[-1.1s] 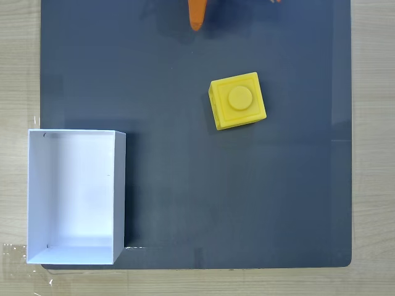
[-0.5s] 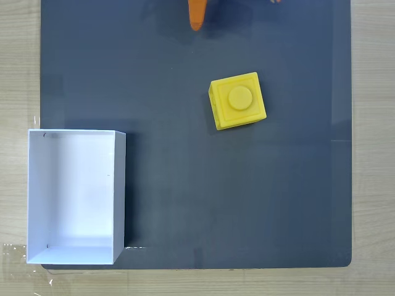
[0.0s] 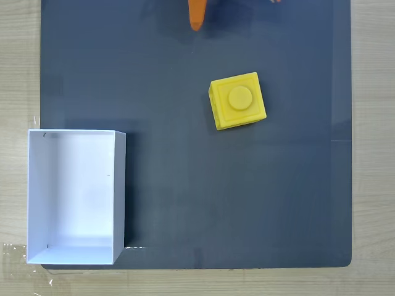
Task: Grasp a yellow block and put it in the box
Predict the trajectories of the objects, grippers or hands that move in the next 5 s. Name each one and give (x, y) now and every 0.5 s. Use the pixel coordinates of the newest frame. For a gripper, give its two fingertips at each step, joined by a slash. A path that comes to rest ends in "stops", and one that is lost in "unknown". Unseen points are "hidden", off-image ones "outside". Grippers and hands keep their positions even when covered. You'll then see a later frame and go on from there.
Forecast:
yellow block: (237, 101) (237, 101) (237, 101) (237, 101) (237, 101) (237, 101) (237, 101) (248, 118) (195, 181) (74, 230) (51, 216)
gripper: (195, 31)/(196, 31) (195, 31)/(196, 31) (195, 31)/(195, 31) (216, 48)/(216, 48) (237, 71)/(254, 114) (228, 78)/(245, 128) (229, 88)/(244, 130) (232, 93)/(243, 124) (228, 173)/(243, 216) (54, 216)/(32, 253) (59, 208)/(42, 239)

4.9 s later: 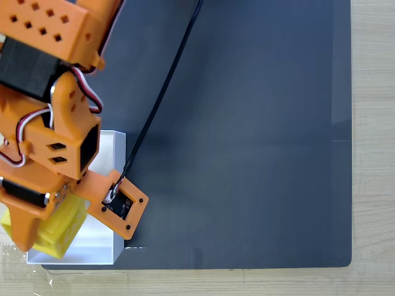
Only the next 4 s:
yellow block: (45, 219) (73, 203) (85, 202) (85, 214) stops
gripper: (54, 209)/(35, 241) (80, 198)/(72, 229) (89, 189)/(78, 238) (58, 189)/(29, 252) (203, 65)/(203, 67) (219, 49)/(219, 50) (206, 32)/(206, 32) stops

